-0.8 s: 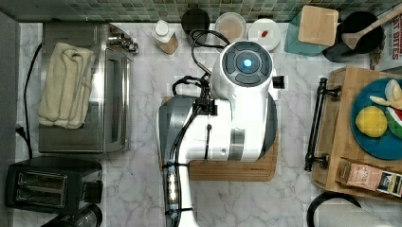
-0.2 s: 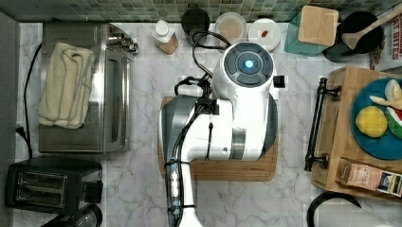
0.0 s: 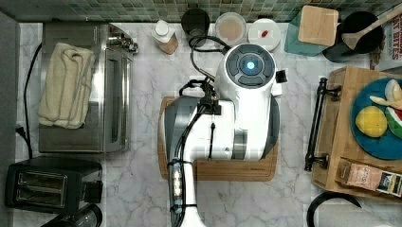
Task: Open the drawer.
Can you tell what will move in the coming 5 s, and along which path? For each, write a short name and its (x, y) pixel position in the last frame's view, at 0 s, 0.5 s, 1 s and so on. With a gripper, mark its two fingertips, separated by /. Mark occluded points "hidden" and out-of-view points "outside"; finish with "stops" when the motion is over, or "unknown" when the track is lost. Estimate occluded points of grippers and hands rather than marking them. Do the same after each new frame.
robot gripper: (224, 91)/(252, 87) (250, 93)/(276, 85) (275, 96)/(301, 86) (300, 101)/(325, 91) (307, 105)/(331, 95) (308, 109)/(332, 98) (310, 113)/(334, 102) (316, 125)/(339, 113) (315, 130)/(337, 118) (310, 132)/(331, 121) (310, 130)/(323, 123)

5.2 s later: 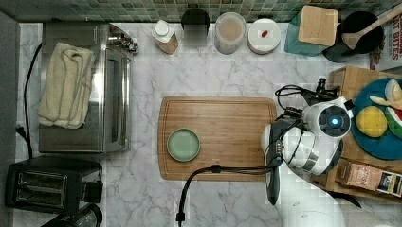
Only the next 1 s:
wooden drawer with black handle: (324, 127) (319, 126) (309, 124)
robot gripper: (312, 128)/(319, 124) (307, 127)/(314, 123) (295, 122)/(302, 119)

